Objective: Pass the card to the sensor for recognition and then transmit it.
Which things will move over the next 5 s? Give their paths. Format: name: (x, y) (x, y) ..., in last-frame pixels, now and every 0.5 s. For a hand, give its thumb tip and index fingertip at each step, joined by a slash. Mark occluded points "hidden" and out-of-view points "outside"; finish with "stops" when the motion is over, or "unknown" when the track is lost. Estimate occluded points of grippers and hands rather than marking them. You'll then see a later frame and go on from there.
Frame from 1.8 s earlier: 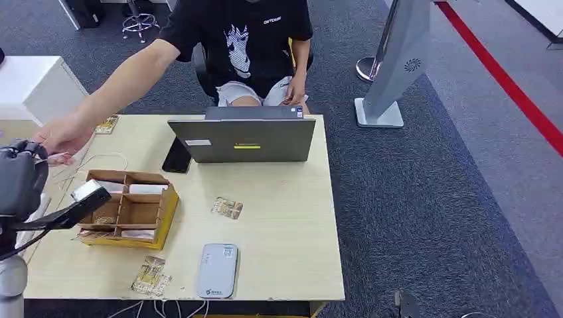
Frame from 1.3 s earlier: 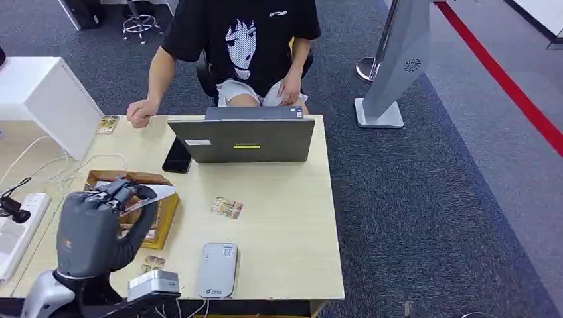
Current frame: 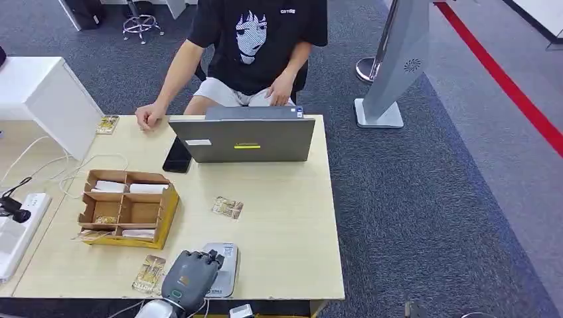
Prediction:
white card: (214, 261) (212, 259) (183, 235) (136, 206) (92, 179) (77, 152) (122, 117) (156, 134) stops
left robot hand: (216, 265)/(221, 258) (214, 263)/(220, 256) (186, 240)/(194, 230) (136, 211)/(143, 201) (88, 184)/(93, 174) (59, 174)/(57, 152) (58, 196)/(40, 135) (58, 229)/(38, 170) (63, 268)/(68, 211) (65, 279)/(77, 223) (58, 274)/(64, 217)
human hand on the left: (150, 124)/(143, 128) (150, 124)/(143, 128) (150, 124)/(143, 128) (130, 148)/(112, 151) (104, 165)/(82, 166) (75, 148)/(72, 149) (118, 115)/(115, 120) (164, 127)/(157, 127) (108, 123)/(102, 122) (124, 121)/(108, 116) (126, 132)/(116, 128)

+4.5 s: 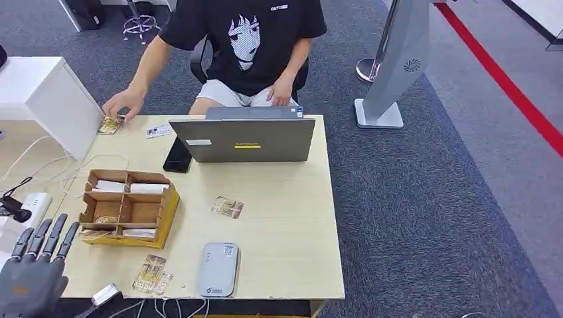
gold card in clear sleeve: (93, 235) (93, 235) (93, 235) (93, 235) (93, 235) (93, 235) (93, 235) (93, 233) (92, 223) (86, 181) (62, 161)
left robot hand: (65, 279)/(77, 223) (58, 274)/(64, 217) (54, 268)/(59, 212) (62, 259)/(69, 206) (81, 252)/(91, 201) (88, 253)/(99, 202) (87, 251)/(97, 206) (87, 243)/(95, 215) (85, 229)/(90, 217) (76, 192)/(82, 180) (58, 169)/(64, 157)
human hand on the left: (124, 121)/(108, 116) (126, 132)/(116, 128) (122, 132)/(113, 127) (121, 132)/(112, 127) (120, 132)/(111, 127) (120, 132)/(111, 127) (120, 132)/(111, 127) (120, 132)/(111, 127) (118, 129)/(111, 126) (107, 114)/(107, 120) (78, 127)/(83, 136)

